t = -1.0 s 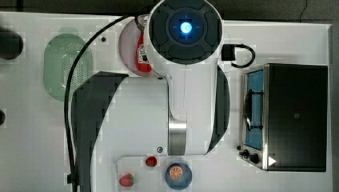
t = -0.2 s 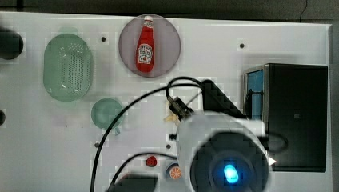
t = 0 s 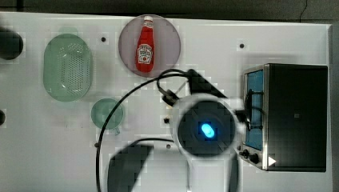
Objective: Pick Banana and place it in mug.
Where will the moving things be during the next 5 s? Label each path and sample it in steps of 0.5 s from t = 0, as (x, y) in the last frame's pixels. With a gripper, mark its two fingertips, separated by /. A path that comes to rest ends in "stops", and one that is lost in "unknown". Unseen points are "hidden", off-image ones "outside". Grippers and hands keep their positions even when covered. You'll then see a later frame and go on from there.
peeled yellow banana: (175, 113) hidden hidden hidden hidden (181, 114) hidden (121, 119) (105, 115) (101, 113) (106, 113)
gripper: (202, 124)/(176, 102) (195, 132)/(172, 124) (189, 119)/(166, 116) (189, 124)/(169, 121) (188, 119)/(179, 117) (190, 120)/(179, 118) (192, 116)/(178, 114) (143, 123)/(129, 119) (101, 139)/(89, 134) (106, 130)/(96, 124) (103, 128)/(90, 120)

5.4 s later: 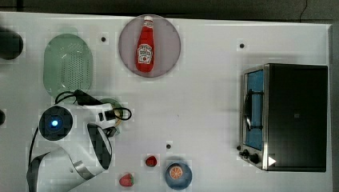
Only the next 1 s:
gripper: (109, 127)/(88, 114) (121, 123)/(101, 105) (177, 124)/(157, 93)

